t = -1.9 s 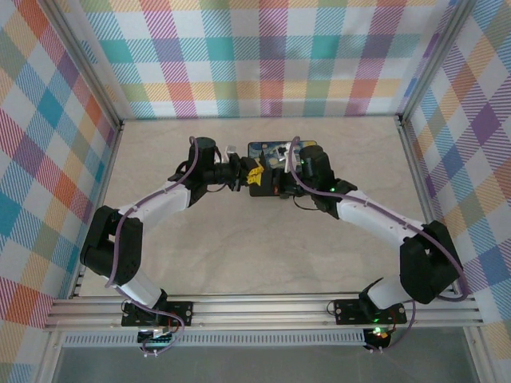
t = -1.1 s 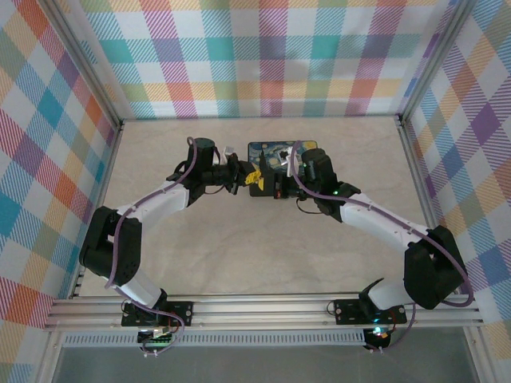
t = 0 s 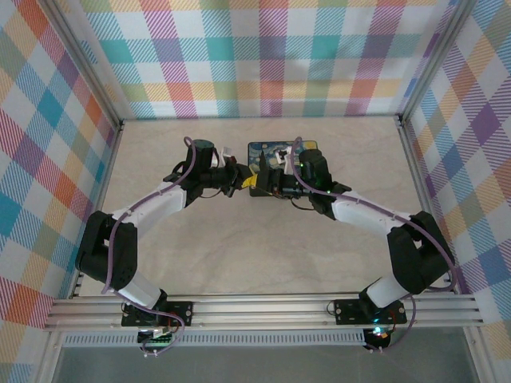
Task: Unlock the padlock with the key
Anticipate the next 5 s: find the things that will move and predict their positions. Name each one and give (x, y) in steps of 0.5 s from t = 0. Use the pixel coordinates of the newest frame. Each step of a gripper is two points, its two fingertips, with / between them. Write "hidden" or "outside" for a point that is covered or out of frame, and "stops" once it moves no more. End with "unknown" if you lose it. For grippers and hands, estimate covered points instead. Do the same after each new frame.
small silver keys on a ring: (252, 184) (251, 185) (253, 188) (254, 188) (256, 186) (257, 185) (257, 184) (260, 185) stops
robot's right gripper: (252, 182)/(256, 184) (252, 183)/(253, 183) (256, 190)/(257, 190) (258, 188)/(258, 188) (259, 185)/(259, 185) (260, 182)/(260, 182) (260, 182)/(260, 182) (264, 179)/(270, 181) (263, 184)/(267, 185) stops

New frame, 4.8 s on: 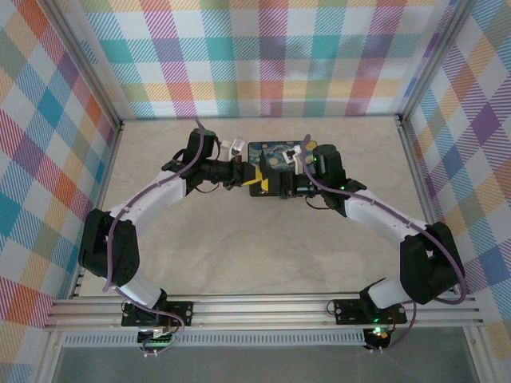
robot's left gripper: (262, 177)/(262, 177) (262, 173)/(262, 173) (261, 172)/(261, 172) (259, 180)/(263, 177) (263, 186)/(266, 184) (263, 187)/(265, 186) (262, 182)/(266, 181) (263, 181)/(264, 181) (261, 178)/(261, 178) (261, 166)/(261, 166) (261, 166)/(261, 166)
robot's right gripper: (262, 186)/(266, 186) (262, 186)/(264, 186) (266, 184)/(266, 184) (267, 187)/(267, 187) (266, 187)/(266, 187) (264, 189)/(264, 189) (263, 193)/(264, 193) (263, 194)/(263, 194) (264, 189)/(269, 190) (269, 177)/(273, 181) (266, 172)/(269, 175)

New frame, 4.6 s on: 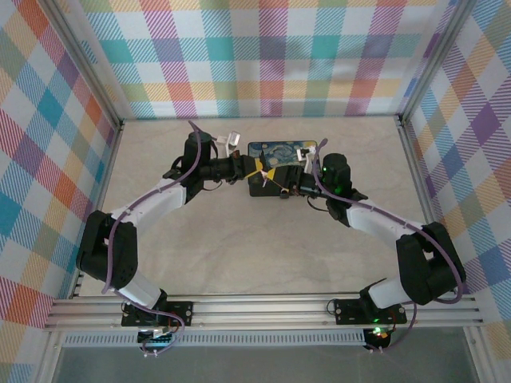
black tin box with Starry Night lid: (284, 168) (284, 168) (284, 168) (284, 168) (284, 168) (284, 168) (284, 168) (284, 167) (282, 166) (281, 174) (272, 192)
small silver keys on a ring: (264, 177) (264, 179) (259, 177) (264, 179) (279, 188) (304, 195) (318, 200) (317, 201) (316, 205) (317, 214) (316, 216)
robot's left gripper: (261, 166)/(261, 166) (260, 167)/(261, 167) (258, 165)/(258, 165) (254, 170)/(258, 166) (251, 178)/(260, 175) (271, 209)/(287, 210) (280, 194)/(295, 192) (277, 194)/(287, 193) (276, 194)/(283, 195) (275, 192)/(283, 193) (252, 211)/(260, 211)
robot's right gripper: (269, 174)/(274, 178) (263, 174)/(267, 176) (261, 173)/(262, 173) (264, 178)/(264, 178) (282, 186)/(282, 186) (318, 195)/(318, 195) (319, 198)/(320, 198) (319, 198)/(319, 198) (319, 204)/(319, 205) (320, 215)/(321, 215) (319, 217)/(319, 217)

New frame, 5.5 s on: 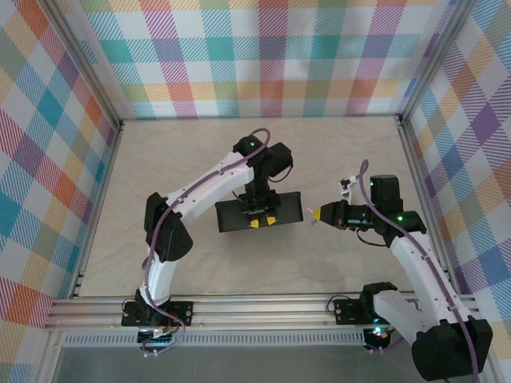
black tin box with Starry Night lid: (259, 211) (266, 194) (260, 185) (260, 185) (260, 185) (261, 187) (262, 190) (263, 193) (265, 195) stops
small dark padlock: (263, 219) (271, 198) (262, 175) (262, 174) (262, 174) (262, 175) (265, 178) (268, 181) (270, 183) stops
small silver keys on a ring: (312, 215) (309, 213) (307, 209) (307, 206) (303, 209) (299, 210) (298, 208) (296, 206) (296, 204) stops
robot's left gripper: (258, 224)/(267, 222) (265, 205)/(277, 201) (257, 188)/(271, 183) (237, 150)/(254, 148) (220, 165)/(234, 163) (236, 177)/(246, 175) (222, 157)/(235, 156) (227, 173)/(238, 171) (244, 194)/(255, 194) (256, 162)/(264, 176) (271, 174)/(267, 192)
robot's right gripper: (315, 214)/(315, 214) (311, 212)/(312, 212) (309, 207)/(310, 207) (308, 203)/(308, 203) (305, 208)/(306, 208) (301, 208)/(302, 208) (299, 204)/(300, 204) (299, 204)/(300, 205) (298, 202)/(299, 203) (305, 196)/(305, 196) (300, 198)/(300, 198)

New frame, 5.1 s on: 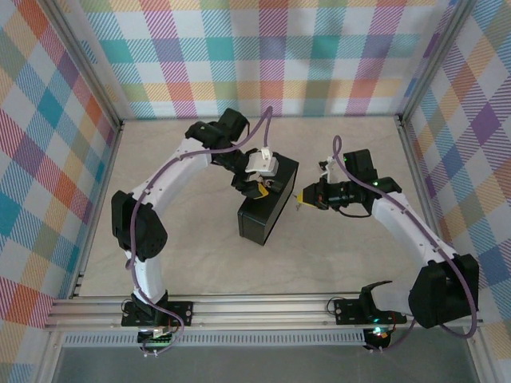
small silver keys on a ring: (296, 201) (296, 200) (296, 199) (296, 198) (294, 196) (292, 194) stops
robot's left gripper: (272, 176)/(267, 194) (279, 178)/(274, 195) (286, 176)/(280, 193) (285, 178)/(280, 193) (282, 183)/(279, 191) stops
robot's right gripper: (299, 199)/(299, 199) (297, 199)/(297, 200) (299, 196)/(299, 196) (299, 197)/(299, 197) (296, 195)/(296, 195) (295, 192)/(295, 192) stops

